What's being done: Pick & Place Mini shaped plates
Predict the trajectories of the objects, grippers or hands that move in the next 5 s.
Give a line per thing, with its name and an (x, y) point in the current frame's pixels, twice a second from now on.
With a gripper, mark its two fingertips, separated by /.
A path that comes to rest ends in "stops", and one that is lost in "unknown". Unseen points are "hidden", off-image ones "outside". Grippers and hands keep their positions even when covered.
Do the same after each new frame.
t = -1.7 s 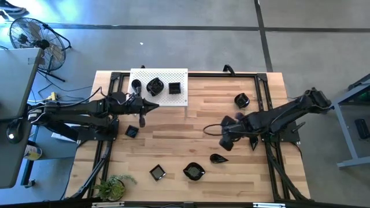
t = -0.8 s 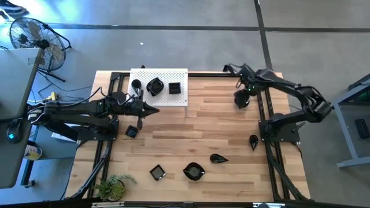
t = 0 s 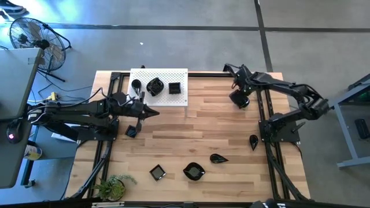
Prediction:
black leaf-shaped bowl: (242, 101) (242, 101) (242, 101) (242, 104) (234, 108) (219, 111) (205, 113) (193, 104) (184, 100) (181, 101) (180, 102)
robot's left gripper: (160, 114)/(160, 114) (160, 114)/(160, 114) (160, 114)/(160, 114) (160, 114)/(160, 114) (160, 114)/(160, 114) (160, 114)/(160, 114) (161, 115)/(161, 115) (166, 109)/(166, 113) (169, 104)/(172, 109) (172, 105)/(173, 107) (171, 104)/(171, 104)
robot's right gripper: (238, 95)/(241, 93) (237, 97)/(237, 93) (238, 100)/(237, 95) (239, 103)/(239, 101) (237, 105)/(237, 105) (224, 113)/(224, 113) (210, 115)/(210, 115) (199, 101)/(199, 101) (191, 98)/(191, 98) (189, 100)/(189, 100) (189, 102)/(189, 102)

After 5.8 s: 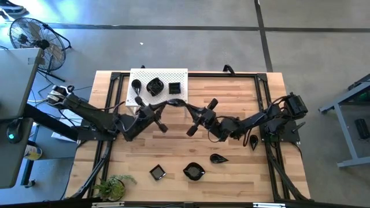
black leaf-shaped bowl: (176, 103) (161, 90) (153, 81) (153, 81) (154, 84) (154, 85) stops
robot's left gripper: (167, 101)/(167, 101) (153, 86)/(153, 86) (145, 78)/(145, 78) (146, 81)/(146, 81) (146, 84)/(147, 84) (145, 83)/(147, 84) (144, 82)/(144, 82) (143, 81)/(143, 81) (149, 82)/(149, 82) (150, 79)/(150, 79) (164, 101)/(164, 101)
robot's right gripper: (187, 105)/(187, 105) (182, 116)/(185, 112) (181, 121)/(182, 118) (181, 122)/(182, 120) (181, 122)/(181, 120) (180, 122)/(181, 120) (181, 122)/(181, 121) (181, 121)/(181, 121) (181, 121)/(181, 121) (182, 123)/(182, 123) (201, 135)/(201, 134)

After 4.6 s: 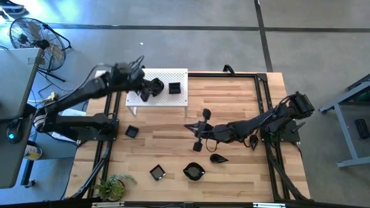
black teardrop dish: (218, 158) (218, 158) (218, 158) (218, 158) (218, 158) (203, 146) (193, 111) (189, 93) stops
robot's left gripper: (154, 82)/(154, 82) (164, 105)/(164, 105) (165, 109)/(165, 109) (165, 110)/(165, 110) (164, 111)/(164, 111) (165, 109)/(165, 109) (166, 102)/(167, 107) (173, 93)/(176, 98) (179, 89)/(182, 94) (181, 93)/(182, 93) (181, 92)/(182, 94)
robot's right gripper: (184, 125)/(184, 125) (204, 140)/(205, 138) (223, 155)/(225, 151) (223, 159)/(224, 156) (222, 159)/(222, 159) (206, 147)/(206, 147) (193, 106)/(193, 106) (190, 92)/(190, 92) stops

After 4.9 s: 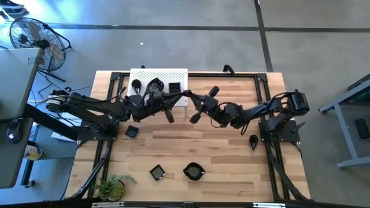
black teardrop dish: (187, 93) (183, 93) (175, 90) (149, 92) (139, 90) (136, 87) stops
robot's left gripper: (181, 92)/(182, 94) (180, 91)/(180, 91) (172, 87)/(172, 87) (150, 87)/(150, 87) (135, 85)/(135, 85) (132, 83)/(132, 83) (132, 85)/(132, 85) (127, 80)/(131, 79) (129, 76)/(129, 76) (154, 88)/(154, 88) (160, 123)/(160, 123)
robot's right gripper: (188, 94)/(188, 94) (187, 96)/(188, 95) (185, 103)/(190, 96) (184, 112)/(187, 106) (183, 120)/(184, 116) (183, 124)/(184, 119) (183, 124)/(184, 119) (183, 124)/(184, 119) (183, 124)/(184, 119) (188, 122)/(188, 121) (196, 133)/(196, 133)

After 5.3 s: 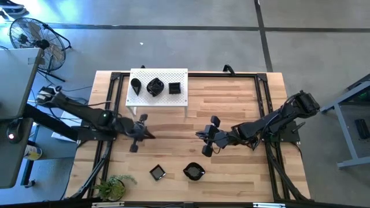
black square dish: (157, 173) (157, 173) (157, 173) (157, 173) (157, 173) (156, 171) (164, 143) (166, 136) (166, 138) (166, 140) (165, 142)
robot's left gripper: (156, 138)/(156, 138) (145, 148)/(145, 152) (154, 164)/(154, 168) (155, 165)/(156, 169) (155, 166)/(156, 170) (155, 169)/(155, 169) (165, 138)/(165, 138) (164, 133)/(164, 133) (159, 134)/(160, 138) (166, 142)/(165, 147) (165, 142)/(165, 144)
robot's right gripper: (196, 134)/(196, 134) (196, 136)/(196, 135) (196, 139)/(196, 138) (196, 140)/(196, 140) (197, 141)/(197, 141) (197, 141)/(197, 141) (196, 135)/(196, 135) (195, 125)/(196, 124) stops

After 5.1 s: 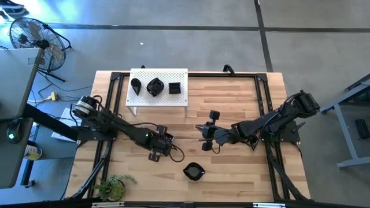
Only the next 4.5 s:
black square dish: (165, 143) hidden hidden hidden (175, 90) stops
robot's left gripper: (165, 143)/(165, 144) (167, 143)/(167, 143) (170, 116)/(170, 116) (174, 91)/(174, 91) (175, 91)/(175, 91) (175, 91)/(175, 93) (174, 93)/(175, 95) (174, 93)/(174, 93) (171, 92)/(171, 93) (171, 92)/(171, 96)

